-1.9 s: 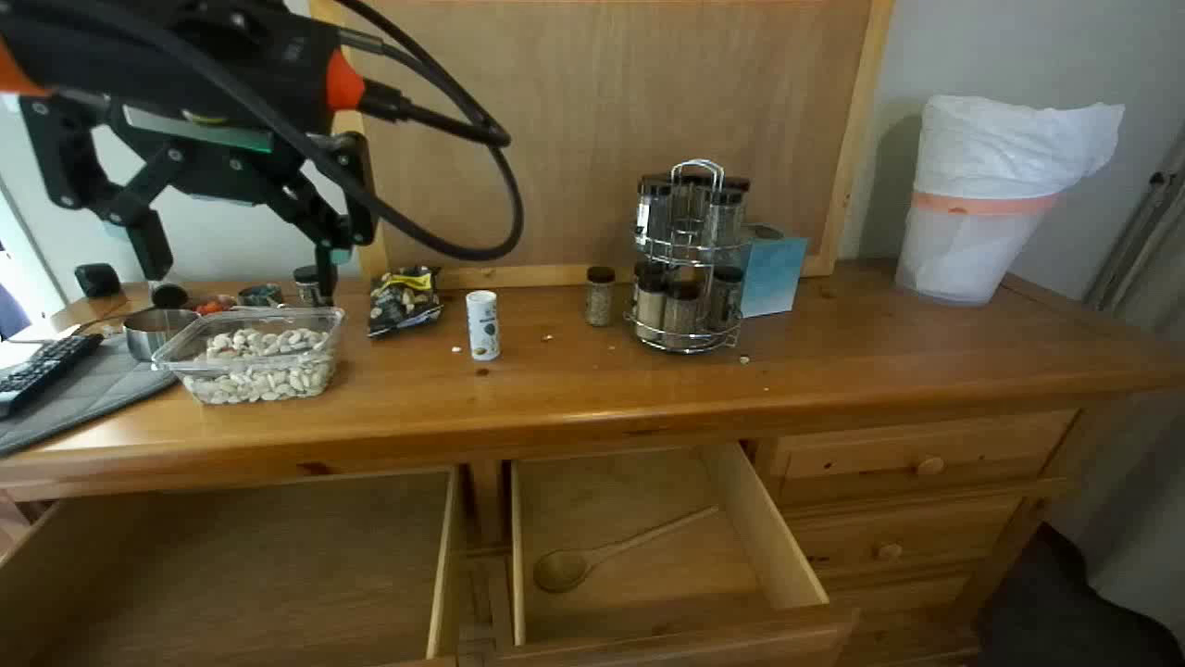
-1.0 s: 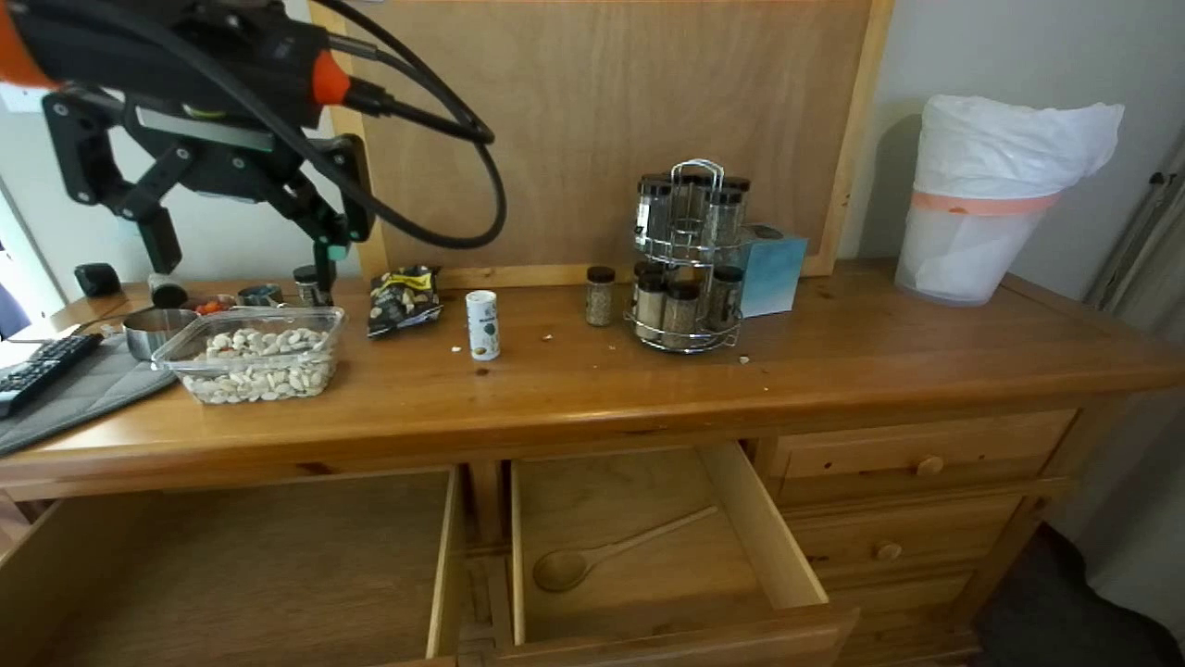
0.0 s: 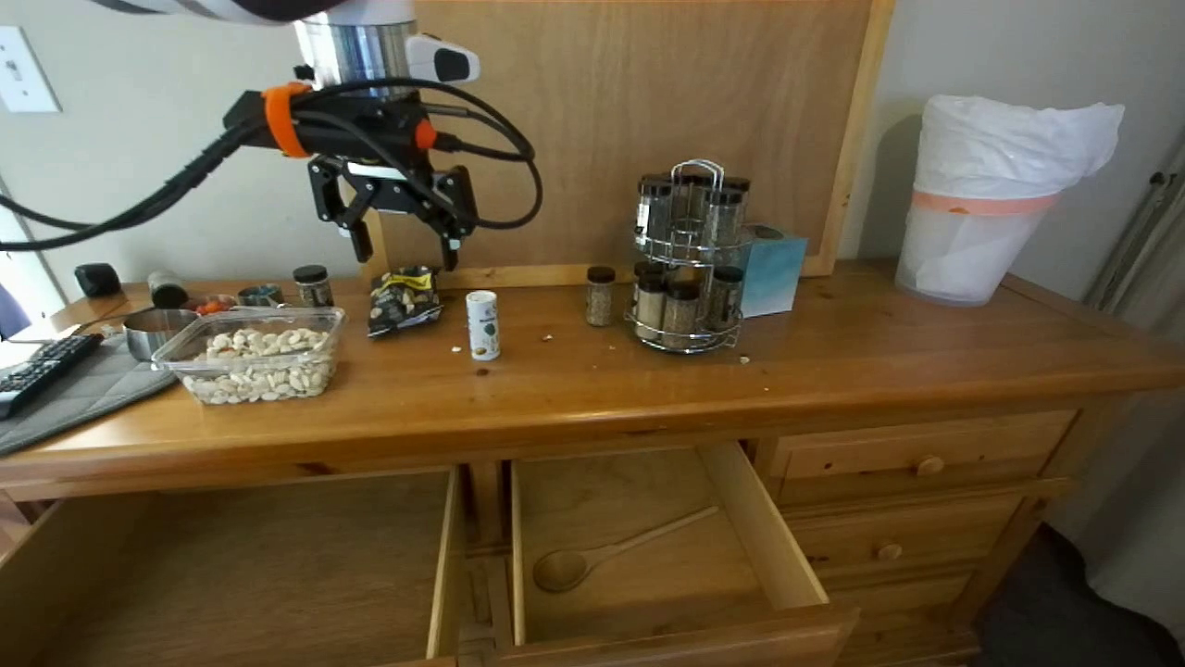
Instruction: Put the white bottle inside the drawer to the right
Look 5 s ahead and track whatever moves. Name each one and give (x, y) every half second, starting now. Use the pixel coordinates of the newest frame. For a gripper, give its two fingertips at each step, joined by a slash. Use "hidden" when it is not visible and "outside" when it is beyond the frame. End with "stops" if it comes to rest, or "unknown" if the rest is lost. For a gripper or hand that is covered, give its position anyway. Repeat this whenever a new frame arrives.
white bottle: (483, 326) (483, 326) (483, 326) (483, 326) (483, 326) (487, 326) (492, 328) (482, 351) (524, 432) (540, 423) (580, 495)
gripper: (452, 267)/(374, 259) (460, 287)/(394, 279) (486, 305)/(427, 294) (497, 313)/(444, 299) (503, 323)/(456, 308) (505, 327)/(475, 318) (506, 328)/(482, 321) (501, 350)/(473, 341) (546, 439)/(519, 414) (554, 428)/(531, 404) (595, 504)/(579, 474)

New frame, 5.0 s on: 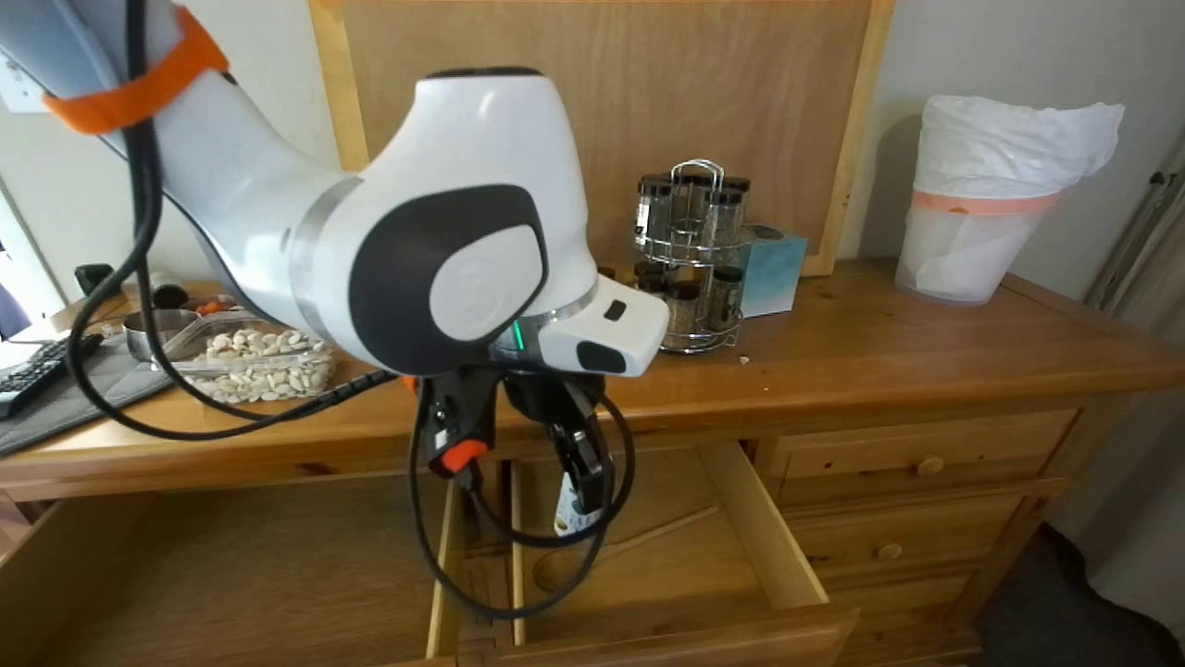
white bottle: (580, 495) (592, 489) (604, 484) (616, 509) (642, 539) (655, 542) (665, 540) (671, 541) (672, 543) (682, 547) (687, 548)
gripper: (595, 504)/(579, 474) (611, 495)/(598, 467) (616, 495)/(603, 467) (624, 519)/(611, 490) (652, 554)/(640, 525) (675, 547)/(662, 521) (680, 546)/(664, 522) (681, 548)/(661, 528) (677, 549)/(655, 530) (693, 557)/(671, 537) (700, 560)/(678, 539)

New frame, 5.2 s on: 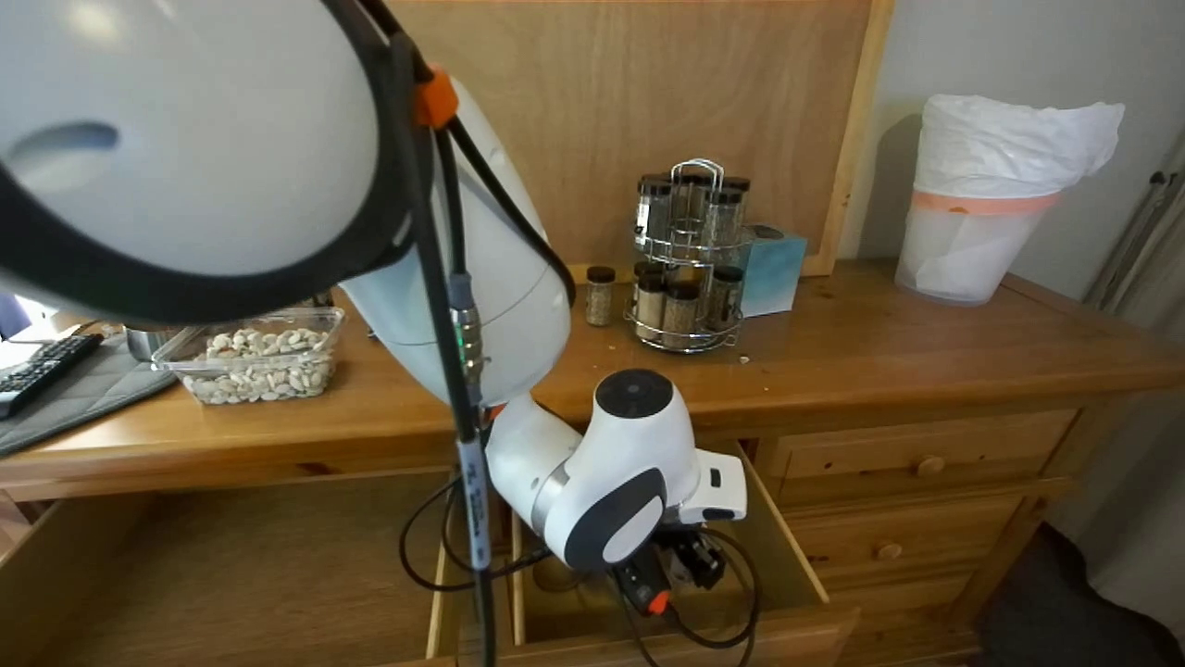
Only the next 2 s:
gripper: (701, 577)/(670, 547) (707, 602)/(660, 555) (701, 564)/(651, 521) (659, 523)/(599, 485) (627, 469)/(548, 442)

